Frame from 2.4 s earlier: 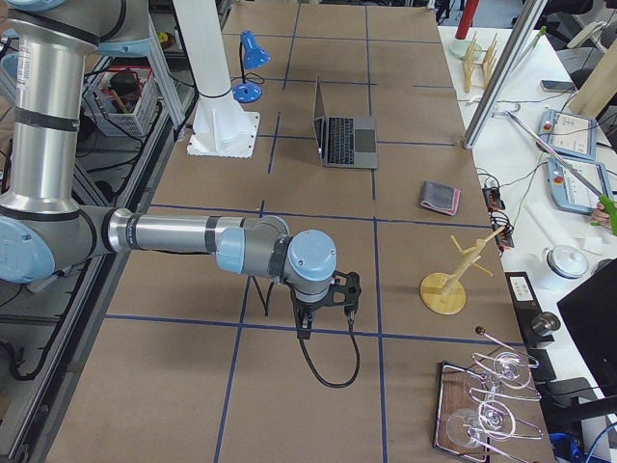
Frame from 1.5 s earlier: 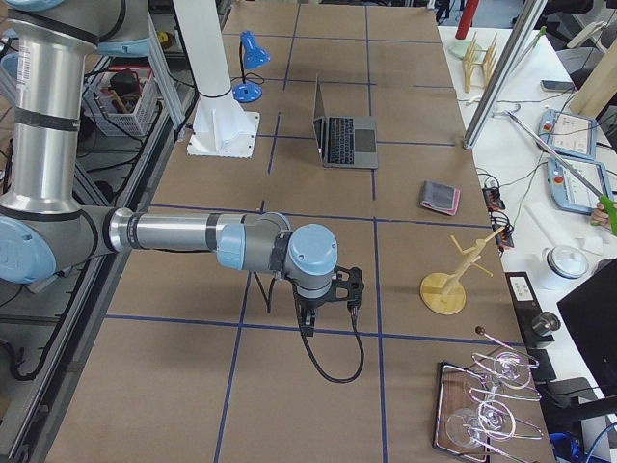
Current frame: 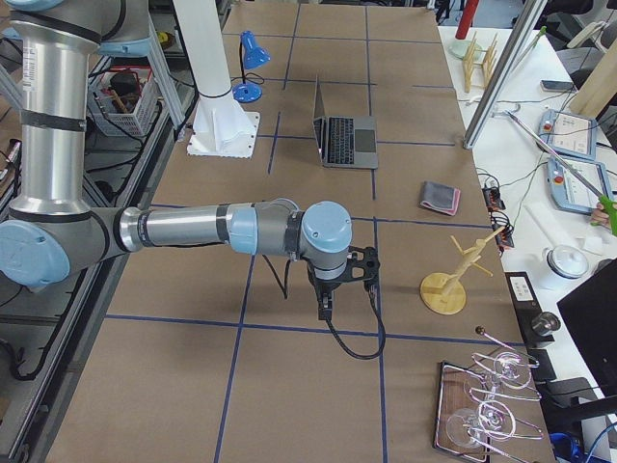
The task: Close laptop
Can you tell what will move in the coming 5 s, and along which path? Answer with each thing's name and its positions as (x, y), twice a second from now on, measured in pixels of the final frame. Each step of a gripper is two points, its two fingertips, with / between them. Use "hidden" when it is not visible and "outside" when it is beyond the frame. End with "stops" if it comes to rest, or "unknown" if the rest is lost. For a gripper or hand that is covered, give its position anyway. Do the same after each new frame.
robot's left gripper: outside/(357, 0) (349, 11)/(348, 17) (334, 27)/(335, 31) (318, 45)/(318, 45) (301, 64)/(301, 64) (295, 80)/(295, 80) (298, 88)/(298, 88) (308, 91)/(308, 91) (326, 87)/(326, 87) (340, 91)/(340, 91) (346, 97)/(346, 97)
robot's right gripper: (326, 276)/(325, 311) (335, 248)/(336, 282) (333, 191)/(331, 215) (318, 163)/(318, 163) (302, 147)/(302, 147) (289, 137)/(289, 137) (292, 135)/(292, 135) (308, 133)/(308, 133) (324, 129)/(324, 129) (341, 131)/(341, 131) (357, 136)/(357, 136)

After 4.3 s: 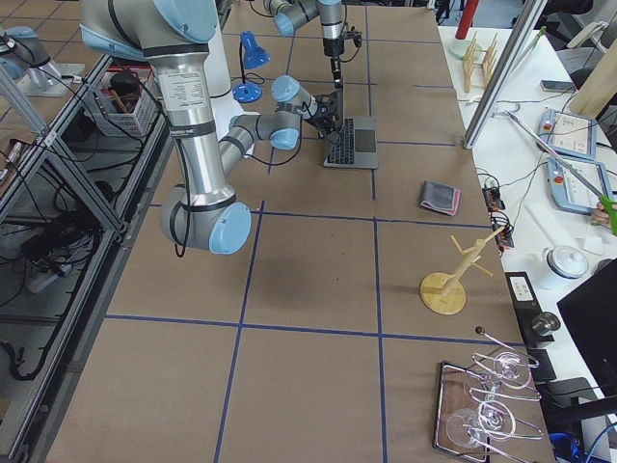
robot's left gripper: (337, 89)/(337, 89) (344, 95)/(344, 95) (354, 105)/(354, 105) (361, 111)/(361, 111) (365, 118)/(365, 119) (364, 122)/(364, 122) (366, 117)/(367, 121) (375, 79)/(380, 86) (372, 39)/(373, 48) (364, 9)/(361, 18) outside/(350, 7)
robot's right gripper: (334, 130)/(334, 130) (353, 134)/(353, 134) (360, 138)/(360, 138) (365, 140)/(365, 140) (373, 144)/(373, 144) (380, 141)/(380, 142) (386, 136)/(384, 147) (386, 139)/(385, 161) (360, 176)/(366, 198) (338, 237)/(346, 266) (325, 280)/(329, 314)

